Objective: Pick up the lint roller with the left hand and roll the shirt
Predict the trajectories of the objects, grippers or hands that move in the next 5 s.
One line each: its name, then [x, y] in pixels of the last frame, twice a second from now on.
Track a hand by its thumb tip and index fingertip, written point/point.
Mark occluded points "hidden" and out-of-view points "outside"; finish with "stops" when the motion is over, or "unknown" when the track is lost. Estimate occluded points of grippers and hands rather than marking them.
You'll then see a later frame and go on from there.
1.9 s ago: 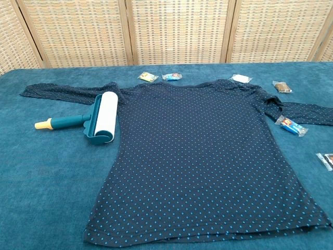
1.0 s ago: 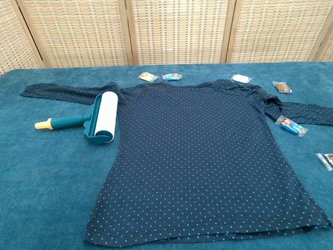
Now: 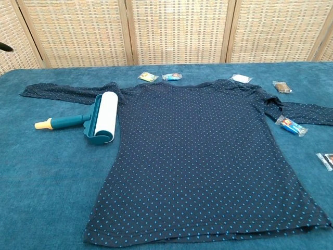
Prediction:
teal and white lint roller: [93, 119] [93, 119] [93, 119] [93, 119] [93, 119] [93, 119] [93, 119] [93, 119] [91, 121] [91, 113] [94, 109]
left robot hand: [0, 73]/[12, 50] [38, 101]/[46, 95] [54, 113]/[60, 110] [59, 116]/[69, 103] [60, 122]/[66, 112] [64, 121]/[68, 113] [65, 122]/[68, 114] [71, 129]/[75, 116] [71, 131]/[74, 118] [70, 120]/[73, 109] [70, 112]/[76, 101]

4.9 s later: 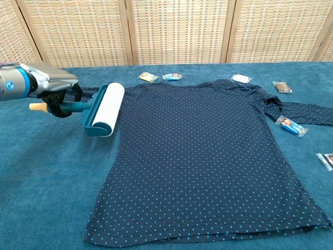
teal and white lint roller: [94, 109] [94, 108] [112, 115] [128, 121] [145, 122] [166, 122] [171, 124] [143, 124] [128, 125] [152, 127] [173, 128]
left robot hand: [71, 113]/[76, 103] [68, 107]/[76, 96] [85, 111]/[95, 101] [101, 115]/[111, 105] [118, 119]/[129, 107] [140, 120]/[152, 108] [144, 122]/[156, 110] [113, 123]/[126, 110] [98, 124]/[111, 111] [122, 128]/[136, 114] [144, 129]/[157, 115]

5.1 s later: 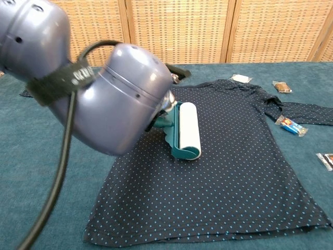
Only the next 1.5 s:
teal and white lint roller: [176, 128] [137, 110] [105, 119] [86, 124]
left robot hand: [148, 129]/[161, 115] [110, 115]/[120, 102] [74, 114]/[88, 100] [52, 114]/[70, 99]

